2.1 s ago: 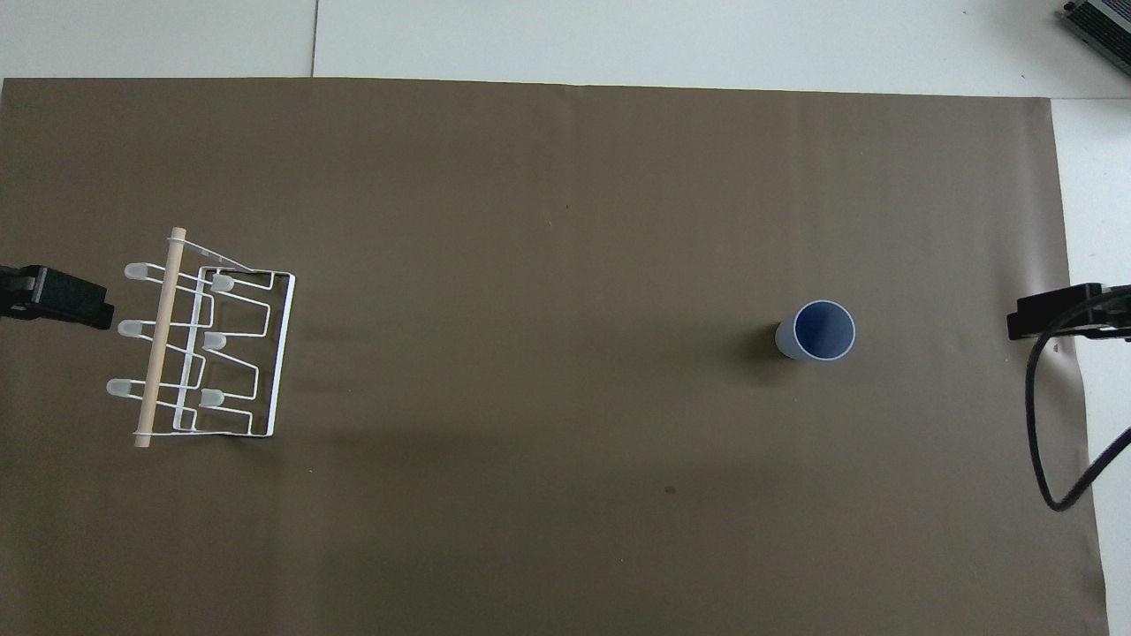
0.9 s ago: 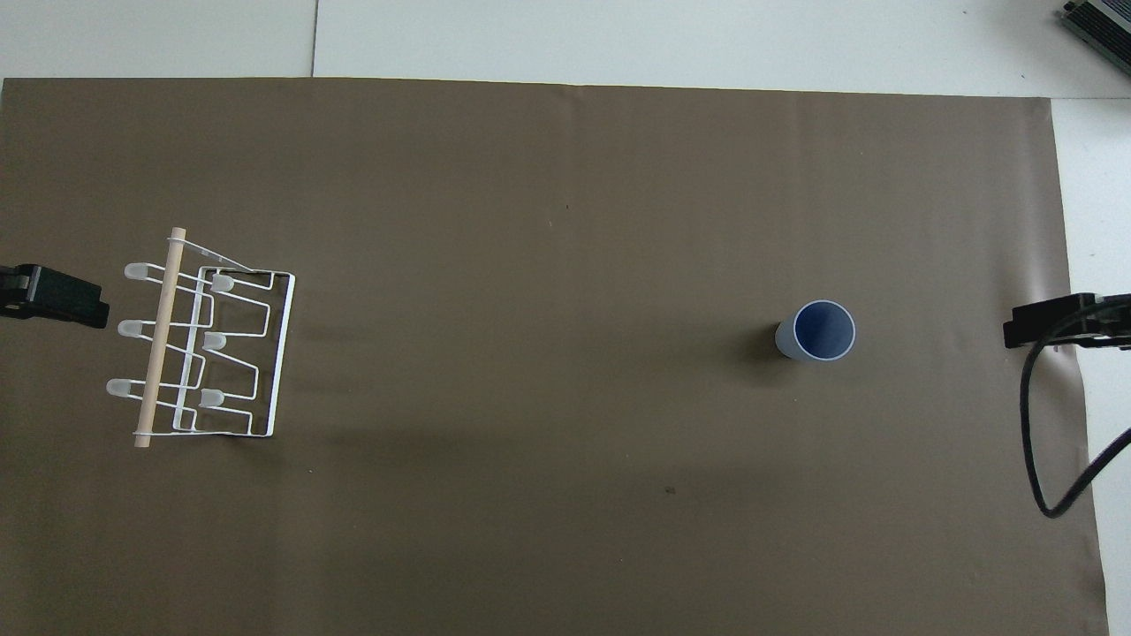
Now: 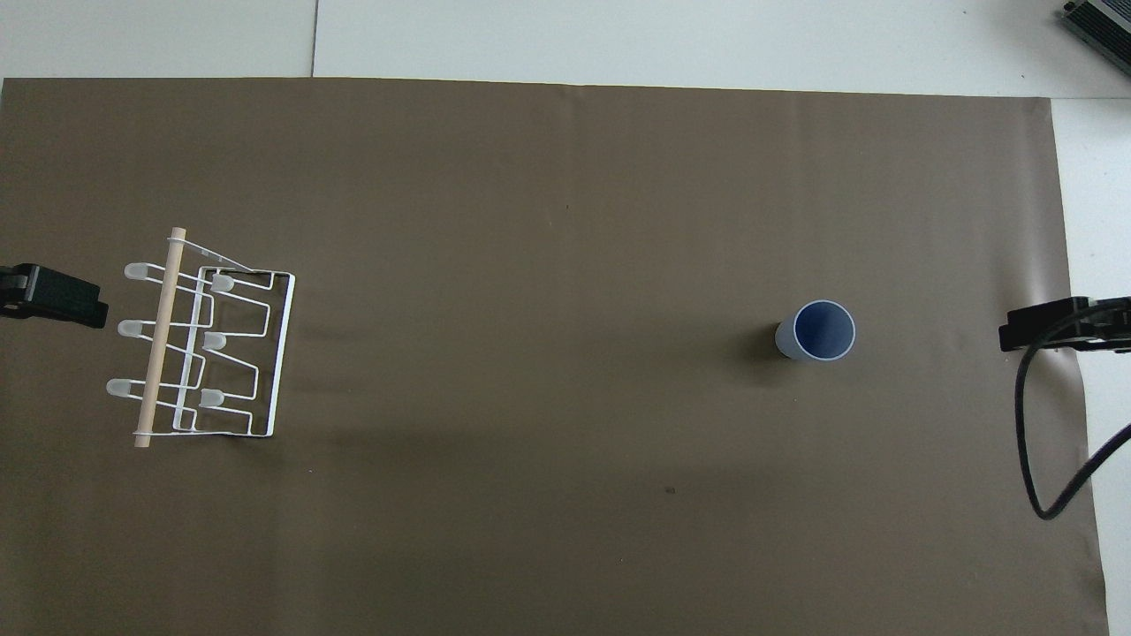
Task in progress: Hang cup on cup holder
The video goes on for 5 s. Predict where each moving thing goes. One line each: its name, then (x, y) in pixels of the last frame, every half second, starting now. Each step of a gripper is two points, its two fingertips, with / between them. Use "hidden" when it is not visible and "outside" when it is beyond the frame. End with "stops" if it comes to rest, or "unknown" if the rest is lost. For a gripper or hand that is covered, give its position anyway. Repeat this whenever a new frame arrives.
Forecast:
blue plastic cup: (816, 330) (816, 330) (816, 330) (816, 330) (816, 330) (816, 330) (806, 317) (773, 277) (696, 256) (607, 245) (530, 250)
robot's left gripper: (87, 314)/outside (87, 315)/outside (87, 315)/outside (88, 315)/outside (88, 315)/outside (92, 307)/outside (100, 315)/outside (102, 318)/outside (107, 312)/(2, 306) (133, 318)/(42, 284) (210, 360)/(168, 283)
robot's right gripper: (1114, 340)/(1009, 338) (1104, 330)/(1000, 333) (992, 303)/(909, 310) (905, 294)/(840, 309) (871, 297)/(810, 309) (852, 303)/(817, 311) (835, 307)/(832, 308) (812, 263)/(808, 264) (720, 243)/(717, 242) (639, 247)/(637, 246) (570, 262)/(569, 261)

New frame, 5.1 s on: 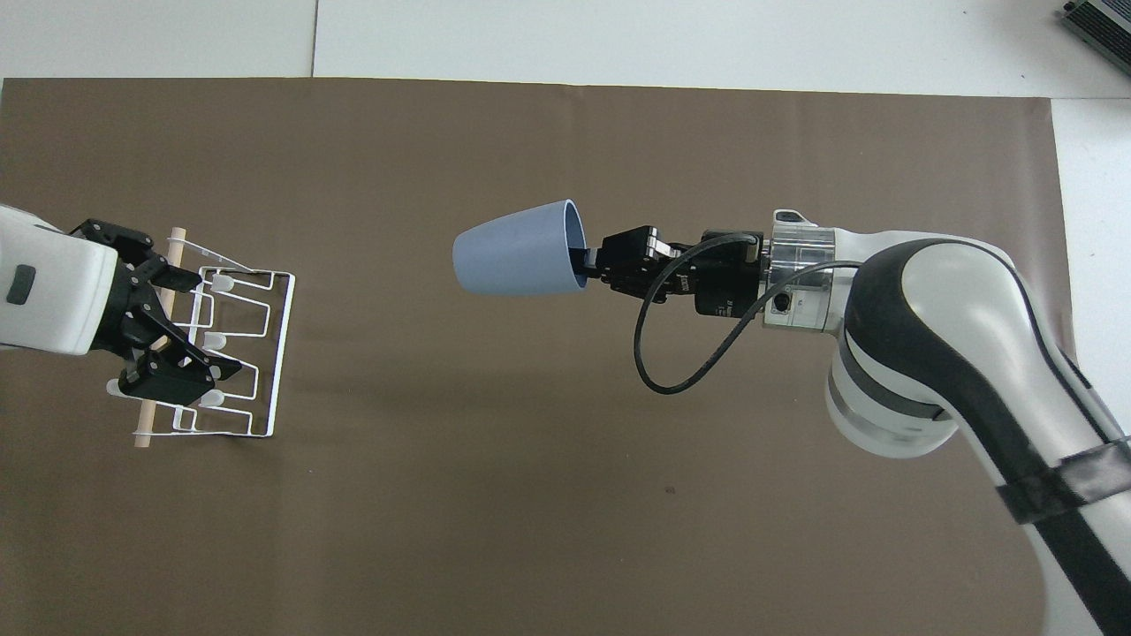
blue plastic cup: (521, 251) (502, 244) (496, 267) (510, 283) (510, 283) (507, 284) (506, 284) (509, 277) (511, 278) (513, 281) (517, 287)
robot's left gripper: (221, 364)/(183, 284) (358, 375)/(334, 281) (432, 367)/(410, 273) (482, 356)/(457, 264) (506, 351)/(474, 261) (513, 340)/(475, 257) (488, 331)/(449, 252) (474, 330)/(433, 252) (499, 333)/(459, 252) (510, 325)/(477, 257) (511, 328)/(477, 262)
robot's right gripper: (564, 262)/(562, 260) (540, 262)/(540, 260) (523, 295)/(523, 293) (536, 295)/(537, 293) stops

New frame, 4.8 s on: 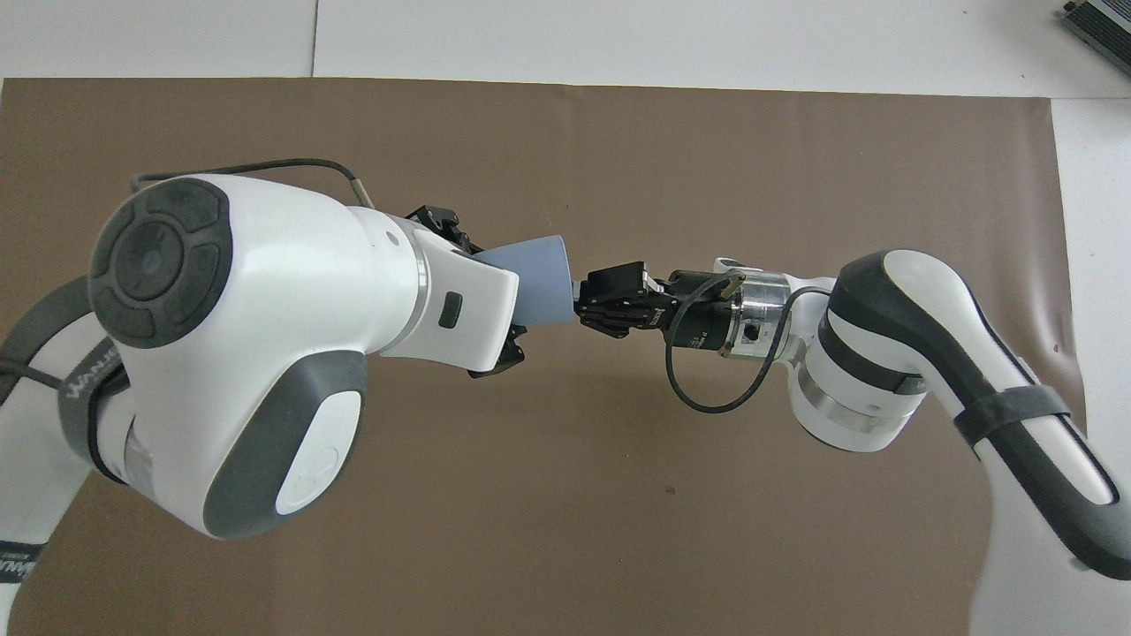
blue plastic cup: (514, 283) (519, 292) (492, 304) (413, 299) hidden hidden (166, 254) (174, 262) (169, 264) (166, 266) hidden
robot's left gripper: (511, 327)/(478, 260) (511, 338)/(477, 277) (483, 350)/(451, 290) (389, 352)/(359, 290) (285, 328)/(263, 261) (198, 308)/(193, 238) (143, 276)/(154, 209) (152, 291)/(166, 226) (142, 288)/(156, 225) (143, 289)/(156, 227) (142, 297)/(159, 219)
robot's right gripper: (538, 295)/(538, 293) (541, 295)/(542, 280) (607, 297)/(602, 258) (731, 286)/(696, 271) (854, 249)/(787, 264) (984, 240)/(897, 242) (1086, 265)/(986, 260) (1071, 277)/(972, 272) (1066, 293)/(967, 289) (1067, 297)/(967, 293) (1087, 297)/(988, 290)

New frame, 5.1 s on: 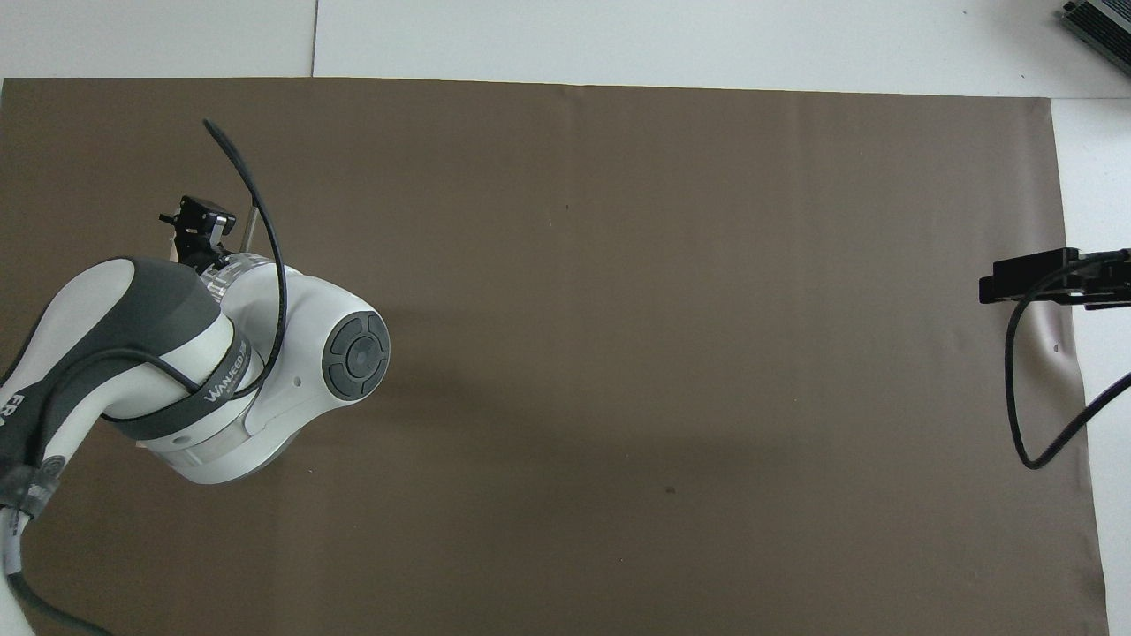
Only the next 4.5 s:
robot's left gripper: (141, 297)/(158, 219) (137, 293)/(152, 213) (153, 299)/(140, 212) (215, 299)/(159, 224) (263, 308)/(180, 271) (179, 341)/(77, 315) (169, 356)/(63, 351) (144, 335)/(38, 325) (100, 337)/outside (99, 334)/outside
robot's right gripper: (1086, 297)/(987, 290) (1073, 298)/(974, 293) (1088, 296)/(981, 296) (1094, 301)/(989, 298) (1089, 308)/(984, 306) stops

